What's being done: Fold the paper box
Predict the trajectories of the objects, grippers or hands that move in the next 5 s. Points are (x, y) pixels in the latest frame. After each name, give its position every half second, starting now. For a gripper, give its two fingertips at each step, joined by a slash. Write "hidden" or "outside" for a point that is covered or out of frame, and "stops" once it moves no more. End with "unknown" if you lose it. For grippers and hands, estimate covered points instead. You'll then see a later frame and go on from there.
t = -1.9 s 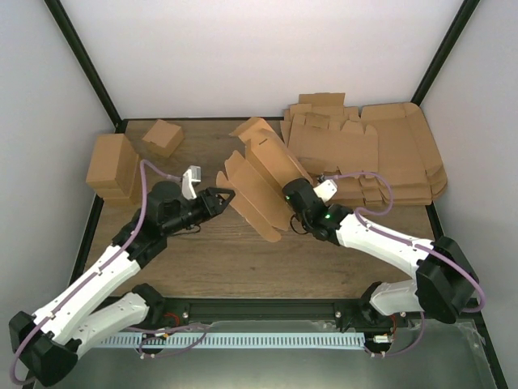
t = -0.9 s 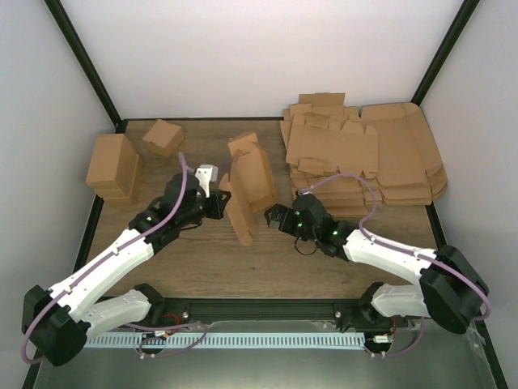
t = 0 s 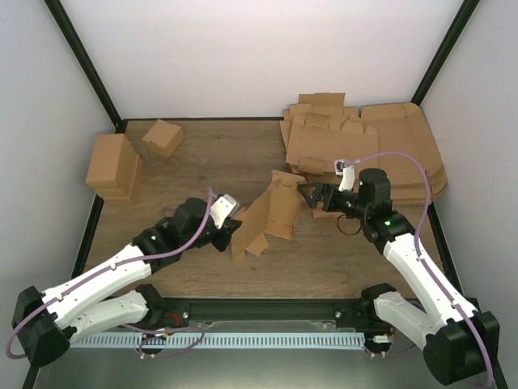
brown cardboard box: (268, 213) (269, 214) (270, 212) (271, 213) (272, 215) (273, 218) (274, 221) stops
robot's left gripper: (240, 222)/(241, 223) (237, 222)/(237, 223) (238, 225)/(239, 225) (241, 228)/(241, 228) (242, 233)/(243, 234) (243, 235)/(243, 235) (240, 213)/(258, 230) (232, 174)/(253, 179) (256, 192)/(268, 193) (268, 195)/(278, 195) (269, 198)/(278, 199)
robot's right gripper: (299, 187)/(319, 188) (300, 202)/(315, 201) (297, 198)/(312, 196) (296, 197)/(311, 196) (297, 191)/(314, 190) (296, 188)/(310, 188) (297, 201)/(310, 199) stops

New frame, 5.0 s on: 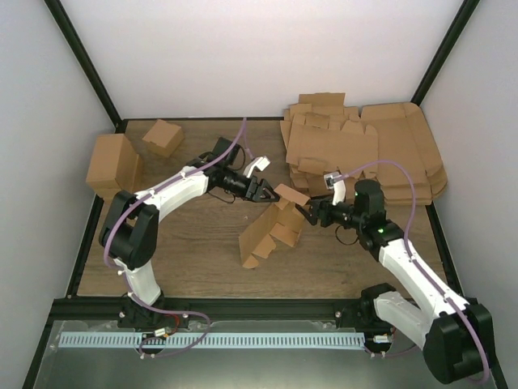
brown cardboard box: (274, 223) (274, 223) (274, 224) (272, 226) (269, 224) (267, 222) (264, 222) (262, 219) stops
robot's left gripper: (269, 198)/(278, 199) (270, 197)/(278, 198) (269, 198)/(278, 199) (269, 198)/(278, 199) (264, 184)/(277, 188) (250, 181)/(265, 202) (255, 189)/(264, 208) (253, 197)/(257, 205) (252, 196)/(253, 199) (251, 195)/(252, 197) (257, 196)/(259, 199)
robot's right gripper: (297, 204)/(310, 199) (303, 205)/(317, 196) (303, 183)/(318, 176) (294, 202)/(304, 195) (293, 205)/(304, 198) (291, 204)/(302, 197) (285, 204)/(297, 196) (279, 206)/(293, 196) (280, 206)/(295, 196) (280, 212)/(296, 202) (275, 209)/(295, 196)

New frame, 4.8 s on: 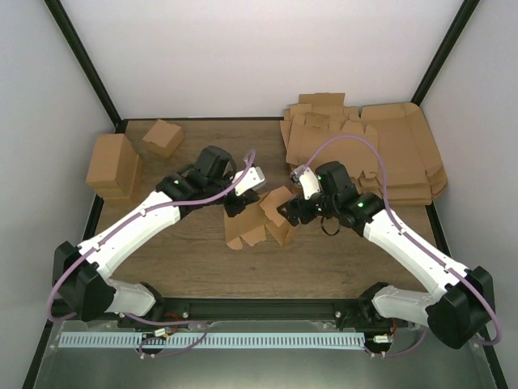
brown cardboard box: (260, 218) (262, 215) (264, 212) (265, 211) (265, 211) (262, 205) (253, 233) (250, 245) (248, 247) stops
robot's left gripper: (257, 195)/(258, 198) (258, 195)/(259, 198) (255, 173)/(264, 186) (226, 194)/(243, 207) (228, 196)/(244, 206) (241, 193)/(241, 194) (241, 216)/(242, 217) (246, 222)/(246, 222) (248, 215)/(248, 215) (250, 216)/(251, 216) (251, 218)/(251, 218)
robot's right gripper: (278, 210)/(297, 197) (275, 214)/(294, 202) (287, 207)/(304, 199) (291, 207)/(307, 200) (290, 208)/(306, 201) (288, 211)/(304, 204) (280, 233)/(294, 228) (273, 244)/(287, 237) (274, 248)/(282, 244) (274, 251)/(275, 250) (275, 251)/(286, 247)

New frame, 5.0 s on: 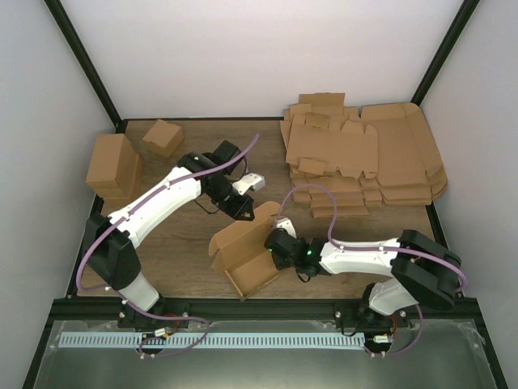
brown cardboard box: (248, 250) (250, 249) (251, 248) (252, 248) (253, 248) (257, 251) stops
robot's left gripper: (251, 218)/(251, 218) (248, 212)/(256, 217) (214, 184)/(230, 185) (238, 226)/(238, 226) (250, 237)/(250, 237) (256, 242)/(256, 242) (257, 243)/(258, 243) (254, 231)/(255, 231) (231, 213)/(237, 214) (206, 211)/(221, 212) (200, 209)/(220, 210)
robot's right gripper: (275, 251)/(286, 246) (270, 252)/(291, 243) (283, 255)/(301, 254) (303, 279)/(303, 279) (293, 267)/(293, 267) (290, 258)/(290, 258) (289, 253)/(289, 253) (290, 249)/(293, 249) (273, 236)/(286, 228) (268, 230)/(279, 220) (267, 232)/(275, 224)

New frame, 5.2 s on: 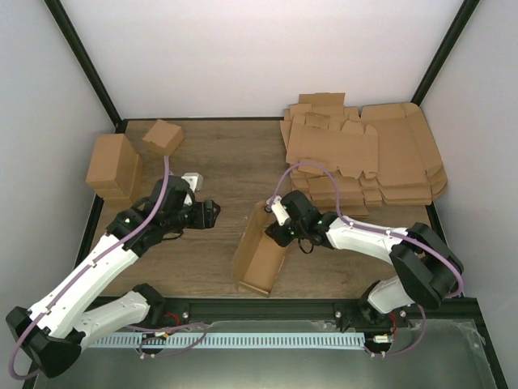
brown cardboard box: (260, 251) (258, 251) (254, 245) (253, 244) (253, 235) (256, 224) (260, 223) stops
robot's left gripper: (199, 208)/(220, 209) (199, 206)/(220, 207) (195, 202)/(217, 204) (196, 202)/(217, 203) (195, 202)/(217, 203) (194, 201)/(216, 202) (189, 214)/(218, 212) (193, 218)/(220, 216) (197, 231)/(221, 227) (208, 232)/(228, 228) (219, 225)/(231, 224)
robot's right gripper: (267, 232)/(275, 225) (275, 236)/(280, 233) (286, 234)/(291, 232) (279, 240)/(288, 235) (279, 237)/(282, 236) (289, 237)/(290, 237) (284, 241)/(298, 241) (283, 231)/(305, 227) (287, 219)/(306, 214) (287, 218)/(308, 213) (285, 214)/(304, 208)

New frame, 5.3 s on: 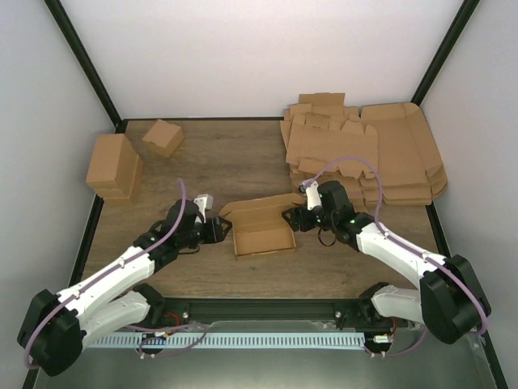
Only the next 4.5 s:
robot's left gripper: (221, 225)/(232, 224) (230, 230)/(240, 230) (229, 231)/(236, 230) (222, 225)/(234, 224) (217, 221)/(235, 221) (224, 218)/(235, 220) (231, 219)/(231, 219) (232, 214)/(233, 214) (235, 207)/(236, 207) (235, 213)/(235, 213)
robot's right gripper: (283, 214)/(301, 208) (279, 218)/(294, 212) (286, 223)/(294, 220) (287, 218)/(296, 216) (288, 219)/(301, 215) (290, 218)/(298, 215) (291, 217)/(293, 217) (292, 212)/(292, 212) (292, 203)/(292, 203) (290, 207)/(291, 207)

